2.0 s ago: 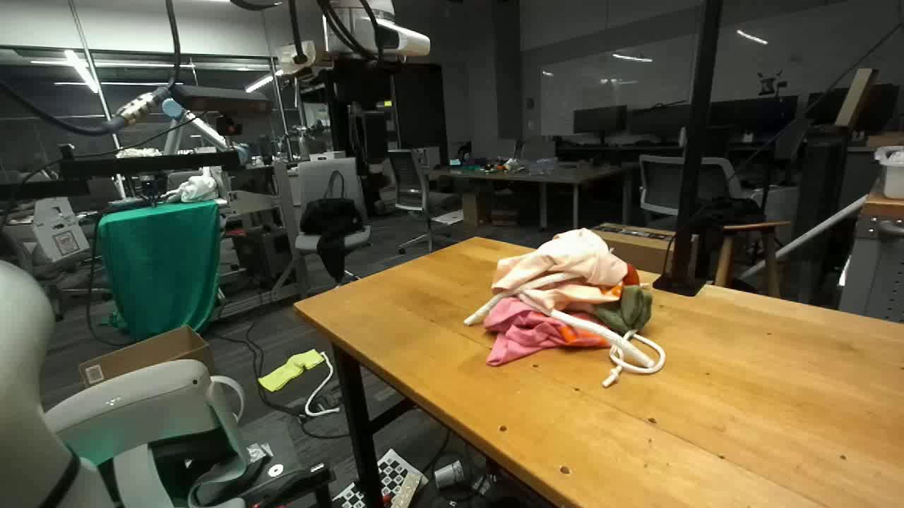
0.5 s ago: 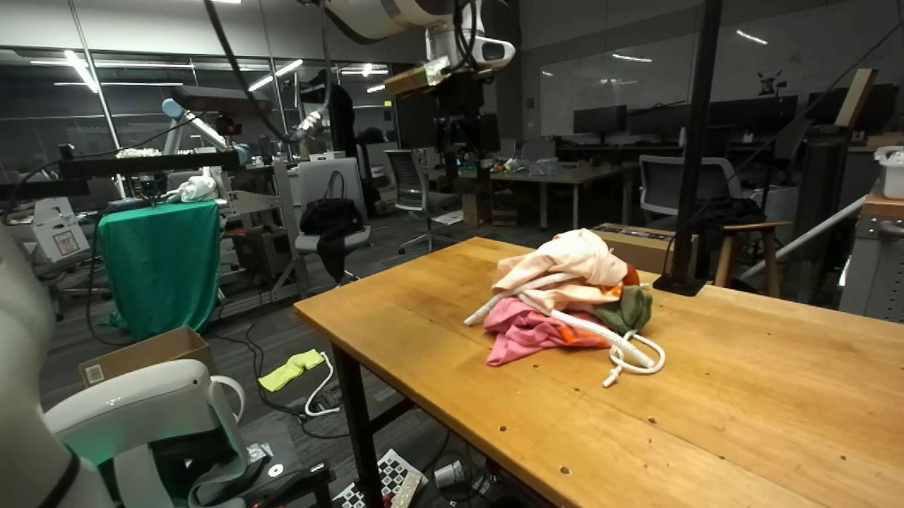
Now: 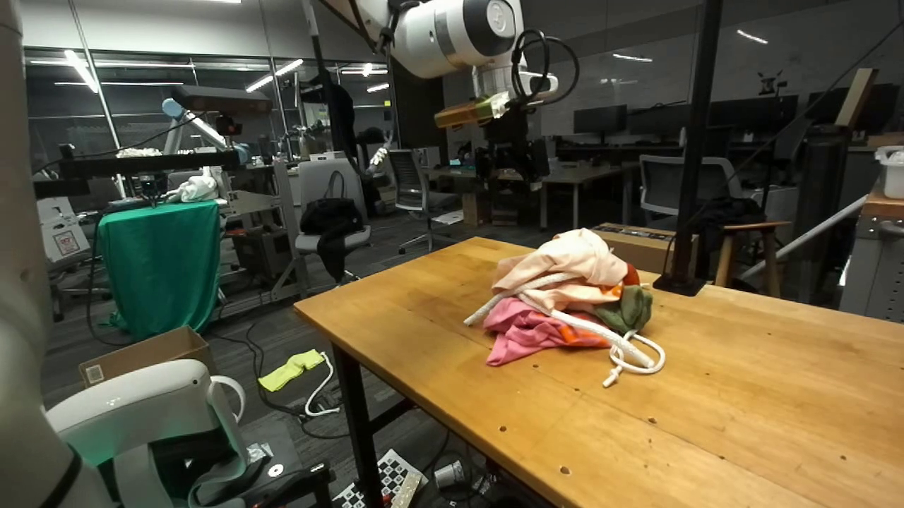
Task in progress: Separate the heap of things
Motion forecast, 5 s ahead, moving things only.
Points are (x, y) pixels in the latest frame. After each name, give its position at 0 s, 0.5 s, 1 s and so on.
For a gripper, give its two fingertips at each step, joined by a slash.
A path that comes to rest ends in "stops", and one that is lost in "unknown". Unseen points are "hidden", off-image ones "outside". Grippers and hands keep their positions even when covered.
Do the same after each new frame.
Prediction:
peach shirt: (566, 270) (566, 270) (566, 270) (566, 271) (568, 265) (571, 245) (612, 184) (661, 149) (786, 173) (866, 195) (862, 304)
gripper: (535, 204)/(499, 203) (575, 229)/(535, 228) (595, 242)/(555, 240) (596, 250)/(568, 249) (584, 253)/(579, 253) (594, 211)/(589, 211) (629, 123)/(624, 124) (676, 68)/(671, 69) (828, 66)/(821, 68) outside outside

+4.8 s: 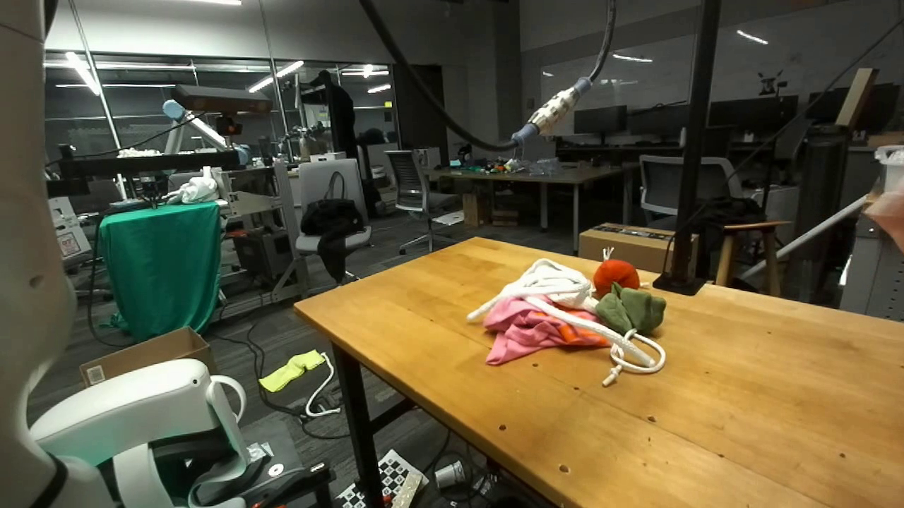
peach shirt: (890, 216) (821, 437) (815, 452) stops
gripper: outside outside outside/(902, 108) (664, 167)/(639, 175) (581, 225)/(552, 226) (574, 283)/(535, 275) (558, 309)/(515, 295) (539, 310)/(497, 294) (543, 311)/(501, 295) (547, 304)/(505, 290) (551, 307)/(509, 294)

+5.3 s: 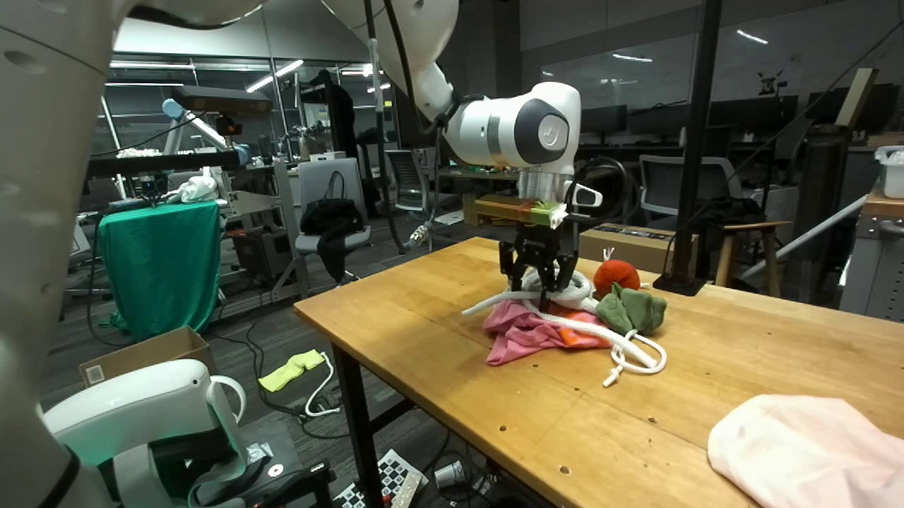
pink and orange cloth: (537, 329) (537, 327) (524, 294) (511, 258) (485, 226) (441, 218) (415, 237) (421, 244) (433, 239) (445, 232) (451, 240)
thick white rope: (554, 305) (556, 302) (544, 258) (531, 211) (502, 178) (458, 174) (434, 190) (441, 203) (451, 202) (460, 196) (468, 217)
gripper: (544, 310)/(517, 301) (536, 303)/(529, 300) (537, 273)/(531, 272) (525, 204)/(519, 204) (498, 166)/(492, 166) (452, 162)/(447, 162) (429, 183)/(425, 182) (435, 197)/(432, 196) (446, 197)/(444, 195) (456, 182)/(455, 179) (464, 195)/(461, 190)

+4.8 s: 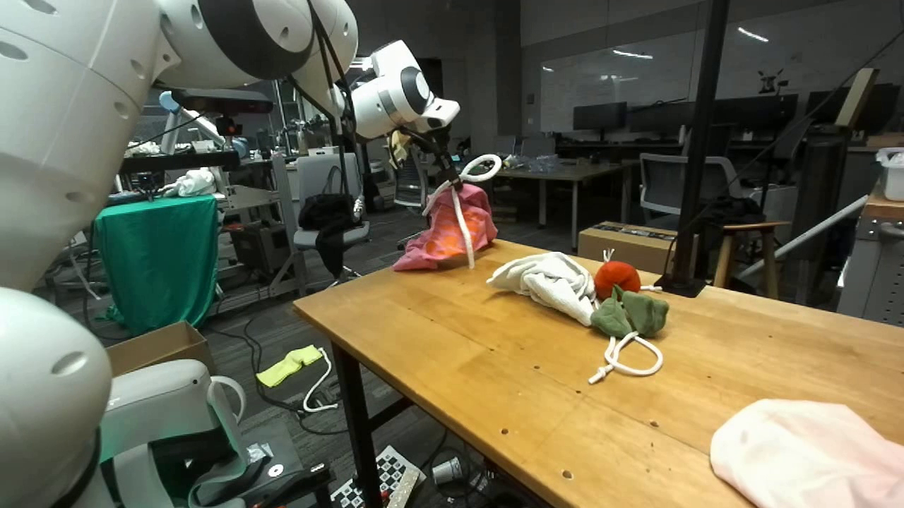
pink and orange cloth: (451, 231) (451, 254) stops
thick white rope: (465, 196) (473, 249) stops
gripper: (460, 186)/(459, 183) (467, 205)/(460, 196) (465, 225)/(451, 216) (457, 247)/(439, 241) (451, 250)/(432, 246) (461, 254)/(440, 250) (475, 263)/(453, 259) (472, 274)/(448, 269) (475, 275)/(447, 273) stops

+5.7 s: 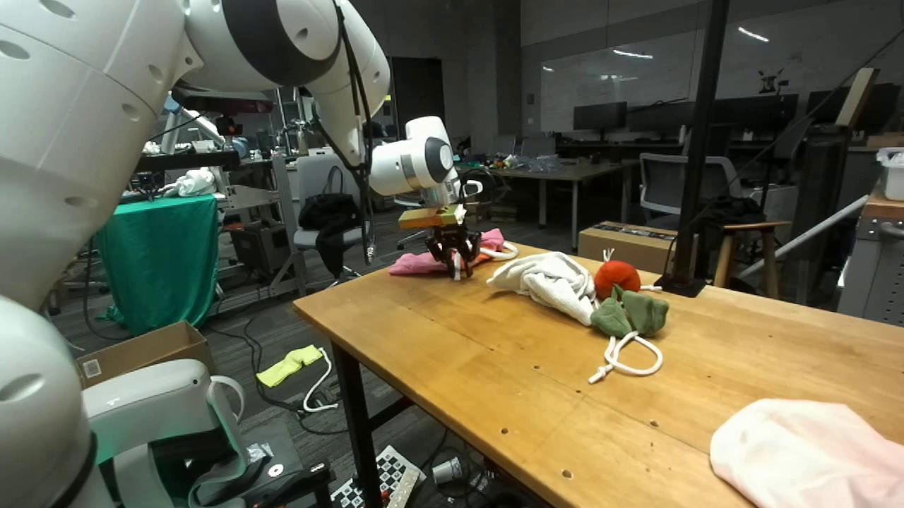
thick white rope: (473, 253) (477, 248) (483, 229) (487, 203) (459, 176) (436, 144) (412, 133) (405, 148) (427, 161) (453, 178) (430, 228)
gripper: (470, 273)/(454, 274) (471, 267)/(467, 267) (478, 212)/(475, 213) (468, 133)/(465, 133) (443, 72)/(440, 73) (417, 30)/(414, 31) outside outside (421, 14)/(416, 14) (436, 32)/(431, 33) (409, 64)/(403, 64)

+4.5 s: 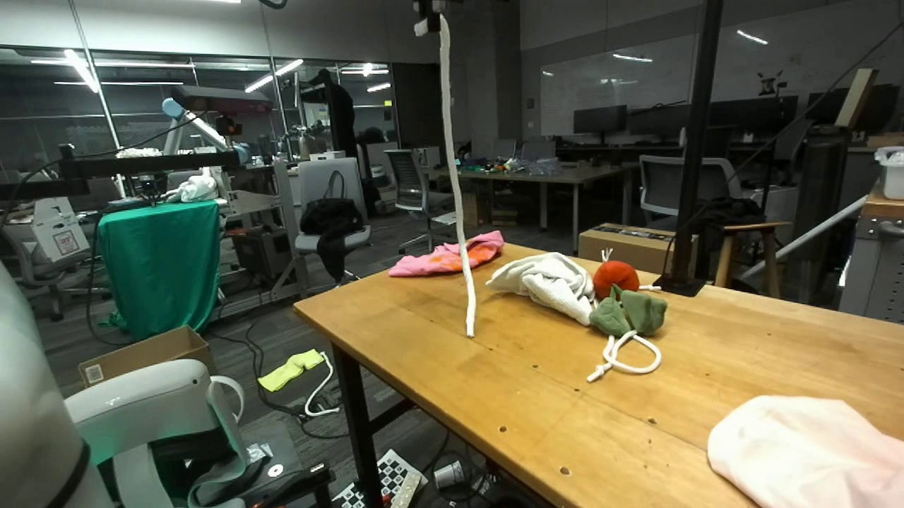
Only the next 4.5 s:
thick white rope: (455, 175) (431, 225) (408, 273) (394, 304) (394, 317) stops
gripper: (436, 30)/(431, 30) (411, 61)/(406, 61) (372, 120)/(366, 119) (341, 181)/(334, 180) (341, 232)/(336, 230) (345, 271)/(341, 268) (339, 290)/(336, 287) (351, 291)/(335, 274) (412, 277)/(379, 261) (487, 240)/(450, 233)

